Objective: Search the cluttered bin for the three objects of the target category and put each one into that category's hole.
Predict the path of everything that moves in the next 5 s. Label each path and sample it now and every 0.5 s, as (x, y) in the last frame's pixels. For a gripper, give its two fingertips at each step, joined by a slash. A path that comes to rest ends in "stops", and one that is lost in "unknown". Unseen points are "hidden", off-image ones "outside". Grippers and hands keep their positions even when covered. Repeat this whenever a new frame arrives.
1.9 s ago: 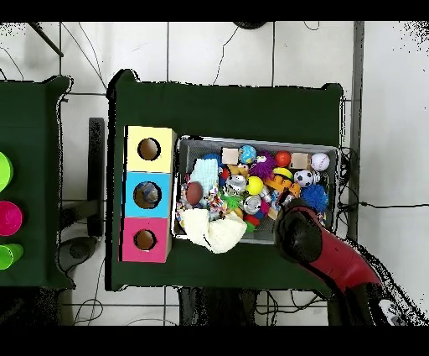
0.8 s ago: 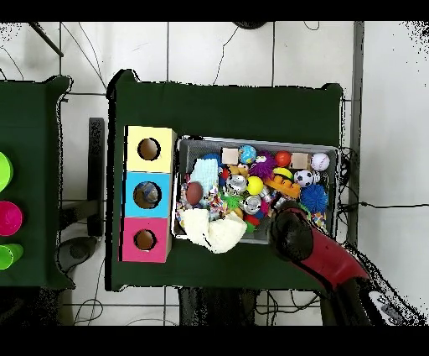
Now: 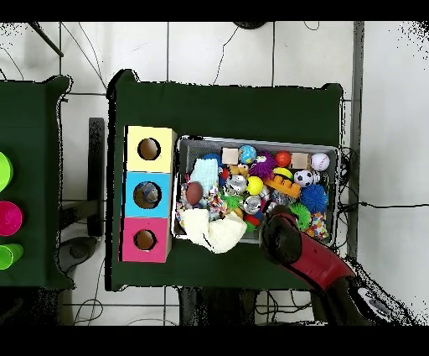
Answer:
gripper: (277, 200)/(287, 206) (271, 204)/(282, 211) (269, 206)/(279, 212) (268, 205)/(279, 211) (265, 200)/(276, 207) (266, 199)/(277, 205) (266, 198)/(277, 205) (266, 198)/(277, 205) (268, 195)/(279, 202) (271, 193)/(282, 199) (275, 189)/(286, 196)

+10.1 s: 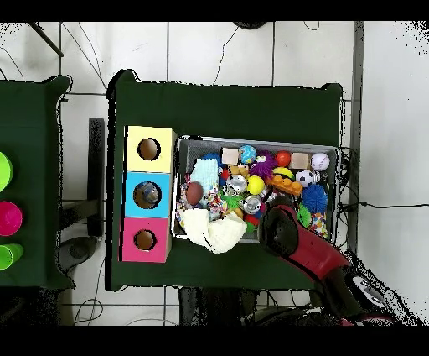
crushed red and silver can: (277, 200) (277, 200) (277, 200) (278, 199) (278, 200) (277, 203) (277, 207) (278, 210) (278, 210) (280, 210) (283, 211)
gripper: (279, 189)/(289, 195) (279, 189)/(289, 195) (280, 187)/(291, 194) (283, 186)/(293, 193) (281, 189)/(292, 196) (278, 195)/(288, 202) (278, 202)/(288, 208) (282, 203)/(292, 210) stops

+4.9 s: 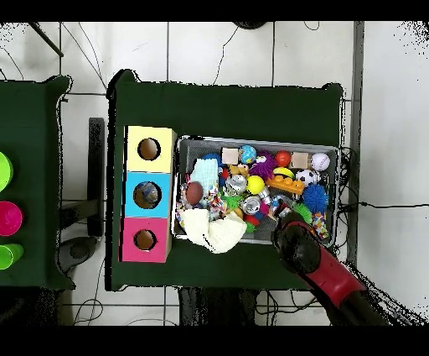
crushed red and silver can: (283, 211) (283, 210) (281, 206) (276, 201) (271, 198) (262, 198) (257, 202) (258, 210) (270, 215) (278, 220) (278, 223)
gripper: (285, 203)/(294, 211) (283, 202)/(291, 209) (280, 195)/(288, 202) (273, 189)/(280, 196) (268, 184)/(276, 191) (265, 188)/(265, 188) (264, 191)/(264, 191) (267, 205)/(267, 205) (280, 211)/(280, 211) (284, 216)/(284, 216) (281, 216)/(287, 220)

